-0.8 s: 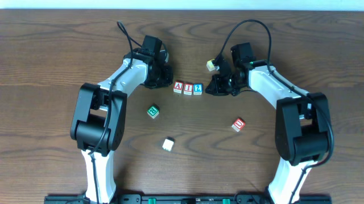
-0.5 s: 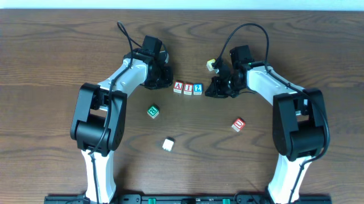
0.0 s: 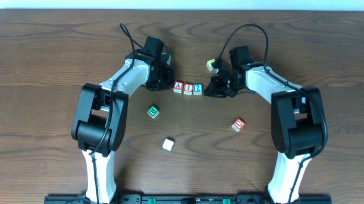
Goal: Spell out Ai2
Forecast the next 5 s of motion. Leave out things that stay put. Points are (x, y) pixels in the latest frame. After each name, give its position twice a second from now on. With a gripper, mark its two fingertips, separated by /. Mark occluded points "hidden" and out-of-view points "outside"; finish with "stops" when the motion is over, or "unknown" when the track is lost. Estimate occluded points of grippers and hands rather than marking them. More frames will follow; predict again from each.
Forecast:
robot's left gripper: (172, 85)/(173, 85) (172, 85)/(173, 85) (172, 86)/(173, 86) (176, 87)/(176, 87) (174, 90)/(174, 90) (150, 70)/(151, 70) (122, 63)/(152, 61) (117, 77)/(147, 75) (73, 121)/(109, 121) (84, 131)/(115, 130) (88, 133)/(117, 131)
robot's right gripper: (205, 94)/(205, 94) (201, 93)/(201, 93) (201, 93)/(201, 93) (202, 93)/(202, 93) (204, 91)/(204, 91) (221, 75)/(221, 75) (224, 45)/(248, 42) stops

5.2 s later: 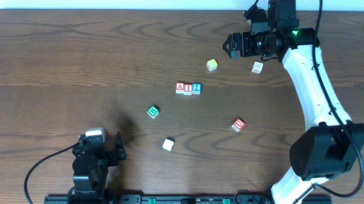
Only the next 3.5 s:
robot's right gripper: (224, 46)/(249, 43) (224, 46)/(249, 43) (224, 47)/(249, 45) (251, 69)/(288, 51) (242, 128)/(270, 114) (238, 134)/(266, 120) stops

